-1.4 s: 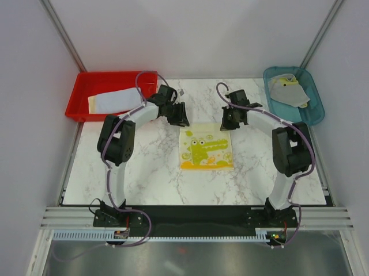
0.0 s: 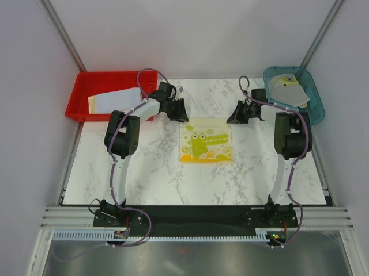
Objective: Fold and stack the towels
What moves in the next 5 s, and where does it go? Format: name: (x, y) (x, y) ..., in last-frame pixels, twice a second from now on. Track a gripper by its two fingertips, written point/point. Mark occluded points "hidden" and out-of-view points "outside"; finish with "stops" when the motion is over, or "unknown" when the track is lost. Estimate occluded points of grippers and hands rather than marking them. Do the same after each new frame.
robot's left gripper: (184, 121)/(188, 121) (184, 118)/(190, 117) (180, 113)/(187, 114) (179, 118)/(185, 119) (181, 117)/(185, 118) (184, 118)/(184, 118) (182, 113)/(182, 113) (182, 112)/(182, 112) (181, 116)/(181, 116) (183, 129)/(183, 129) (183, 143)/(183, 143)
robot's right gripper: (228, 122)/(228, 122) (229, 120)/(230, 120) (230, 116)/(234, 117) (231, 120)/(234, 120) (230, 118)/(232, 119) (230, 118)/(230, 118) (232, 110)/(232, 110) (233, 110)/(233, 110) (234, 113)/(234, 113) (237, 121)/(237, 121) (238, 136)/(238, 136)

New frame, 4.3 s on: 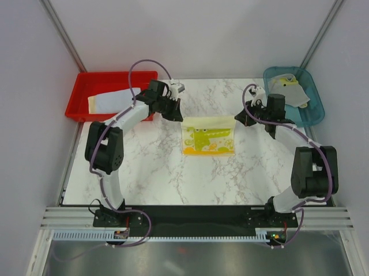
yellow crocodile towel: (209, 136) (210, 141) (210, 145) (210, 145) (210, 145) (210, 145) (209, 147) (208, 145) stops
robot's left gripper: (183, 120)/(183, 120) (182, 137)/(182, 137) (182, 150)/(182, 150) (177, 147)/(183, 148) (179, 143)/(186, 144) (180, 138)/(186, 139) (184, 159)/(188, 159) (188, 135)/(193, 135) (184, 133)/(188, 132) (176, 133)/(185, 133) (181, 148)/(189, 147)
robot's right gripper: (236, 117)/(236, 117) (237, 127)/(237, 127) (237, 149)/(237, 149) (239, 144)/(243, 146) (235, 150)/(240, 152) (236, 144)/(240, 145) (230, 157)/(230, 157) (229, 141)/(230, 142) (230, 134)/(231, 134) (230, 122)/(239, 125) (230, 120)/(242, 124)

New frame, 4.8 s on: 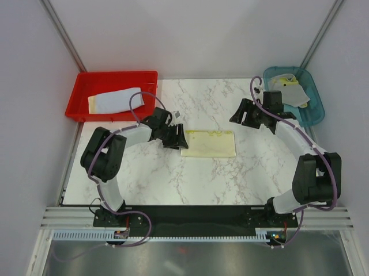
yellow crocodile towel: (208, 144) (211, 143) (210, 142) (210, 142) (210, 142) (209, 139) (185, 116) (155, 93) (140, 92) (120, 96) (115, 97)
robot's left gripper: (179, 148)/(188, 147) (185, 145)/(190, 145) (186, 142)/(187, 142) (181, 141)/(190, 140) (187, 141)/(189, 140) (188, 134)/(188, 134) (168, 106)/(168, 106) (134, 88)/(134, 88) (117, 87)/(117, 87) (93, 94)/(96, 92) (89, 105)/(100, 101)

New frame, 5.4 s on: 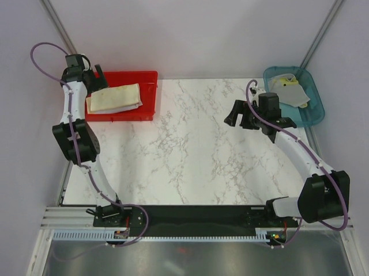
grey and yellow-green towel: (288, 91) (288, 91) (288, 91) (288, 91) (288, 91) (288, 91) (288, 91) (288, 91) (286, 88) (287, 82) (246, 119)
robot's left gripper: (91, 93)/(107, 87) (148, 111)/(165, 109) (170, 127)/(186, 132) (169, 131)/(184, 137) (166, 129)/(182, 135) (165, 129)/(181, 134) (164, 131)/(179, 136) (166, 133)/(181, 138) (167, 134)/(182, 139) (169, 129)/(183, 134) (159, 122)/(175, 125)
robot's right gripper: (226, 120)/(241, 123) (244, 99)/(262, 105) (296, 88)/(312, 100) (285, 100)/(296, 109) (287, 106)/(287, 106) (297, 67)/(297, 67) (299, 65)/(306, 71) (291, 90)/(302, 99) (292, 99)/(293, 100) (293, 75)/(293, 75) (240, 102)/(240, 102)

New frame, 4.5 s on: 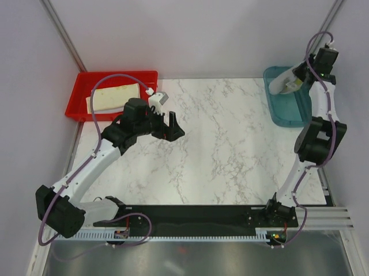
grey and yellow-green towel: (287, 81) (243, 121) (213, 148) (213, 148) (211, 148) (210, 147) (209, 146) (210, 146) (209, 149) stops
robot's left gripper: (169, 128)/(184, 133) (158, 123)/(175, 126) (167, 137)/(182, 138) (182, 147)/(195, 149) (191, 172)/(203, 178) (193, 182)/(206, 188) (204, 179)/(214, 186) (207, 181)/(207, 181) (191, 186)/(191, 186) (187, 184)/(187, 184) (184, 180)/(184, 180)
robot's right gripper: (294, 70)/(294, 70) (236, 110)/(237, 110) (233, 128)/(244, 130) (229, 144)/(238, 147) (225, 141)/(225, 141) (218, 148)/(218, 148) (220, 143)/(220, 143) (225, 142)/(230, 145) (227, 150)/(233, 154) (225, 156)/(233, 158) (220, 163)/(222, 164)

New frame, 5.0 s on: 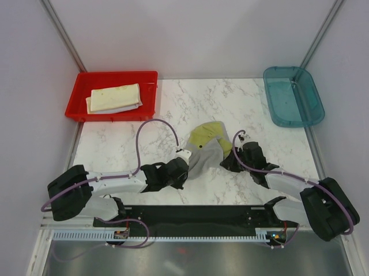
grey and yellow-green towel: (207, 148) (215, 147) (223, 147) (227, 144) (216, 134) (205, 124) (195, 116) (195, 115) stops
robot's left gripper: (184, 180)/(184, 180) (194, 148)/(194, 148) (196, 146)/(196, 146) (198, 133)/(198, 133) (195, 156)/(195, 156) (186, 91)/(186, 91) (181, 80)/(181, 80) (181, 79)/(188, 77) (168, 92)/(178, 91) (160, 120)/(171, 119) (157, 131)/(168, 129)
robot's right gripper: (220, 163)/(222, 164) (229, 130)/(229, 130) (247, 123)/(247, 123) (248, 109)/(248, 109) (258, 135)/(258, 135) (228, 82)/(228, 82) (217, 79)/(217, 79) (218, 74)/(224, 78) (218, 112)/(228, 119) (203, 144)/(212, 152) (209, 151)/(209, 151)

